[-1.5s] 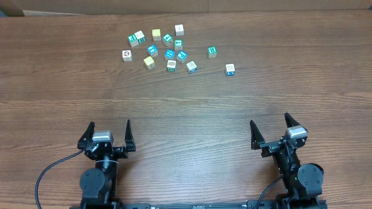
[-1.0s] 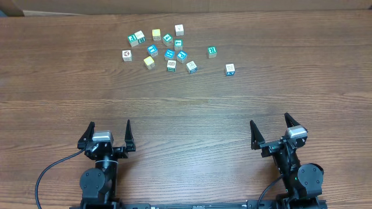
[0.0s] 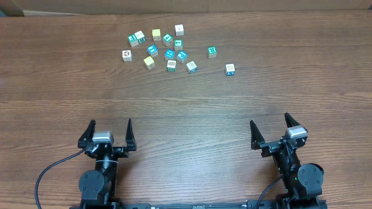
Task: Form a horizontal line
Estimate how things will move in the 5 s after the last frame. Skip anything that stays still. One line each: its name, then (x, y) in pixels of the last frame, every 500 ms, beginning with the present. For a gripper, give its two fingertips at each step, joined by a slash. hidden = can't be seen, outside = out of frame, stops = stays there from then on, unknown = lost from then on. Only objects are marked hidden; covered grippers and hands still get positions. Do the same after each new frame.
robot's left gripper: (96, 121)/(128, 120) (93, 114)/(127, 116) (99, 87)/(133, 91) (129, 39)/(135, 39) (131, 31)/(134, 30) (136, 63)/(141, 62) (133, 57)/(144, 55) (130, 54)/(135, 53) (131, 53)/(131, 53) (132, 63)/(132, 63) (132, 63)/(132, 63)

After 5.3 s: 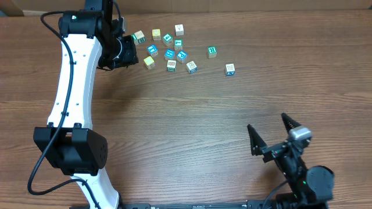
robot's left gripper: (128, 63)/(137, 61) (119, 65)/(146, 57) (119, 61)/(147, 53) (112, 58)/(141, 51) stops
robot's right gripper: (252, 125)/(282, 114) (259, 94)/(292, 85) (243, 61)/(273, 56) (243, 52)/(273, 55) (239, 13)/(268, 16) (207, 33)/(232, 32) (205, 46)/(227, 45) (207, 50)/(224, 49) (209, 51)/(221, 50) (211, 49)/(219, 48) (214, 49)/(219, 49)

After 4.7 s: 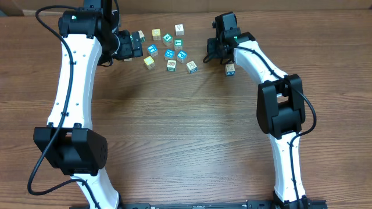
robot's right gripper: (212, 50)/(217, 50) (211, 41)/(217, 40) (184, 64)/(190, 64) (168, 88)/(173, 87) (171, 96)/(176, 96) (173, 95)/(178, 94) (173, 95)/(180, 94) stops

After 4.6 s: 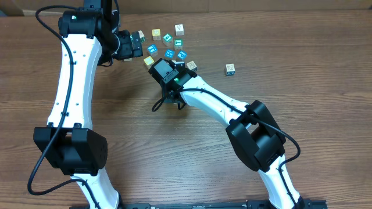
white block with blue side: (192, 67) (192, 67) (192, 67) (192, 67) (192, 67) (192, 67) hidden hidden hidden hidden (199, 82)
robot's right gripper: (176, 95)/(182, 94) (176, 96)/(182, 95) (175, 94)/(181, 94) (175, 95)/(182, 94) (173, 89)/(186, 88) (190, 48)/(206, 48) (185, 67)/(200, 63) (185, 66)/(199, 62) (189, 67)/(197, 65) (192, 69)/(197, 68) (197, 74)/(203, 73)

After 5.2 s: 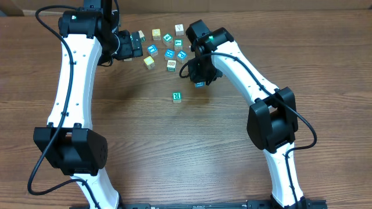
white block with blue side: (199, 82) (196, 88) (192, 95) (192, 96) (192, 96) (192, 96) (192, 96) (192, 96) (189, 96) stops
robot's right gripper: (197, 82)/(203, 81) (190, 90)/(196, 89) (190, 94)/(196, 93) (186, 92)/(198, 90) (195, 82)/(219, 82) (208, 90)/(212, 91) (208, 96)/(208, 96) (202, 99)/(202, 99) (197, 100)/(197, 100) (199, 97)/(199, 97) (197, 93)/(197, 93)

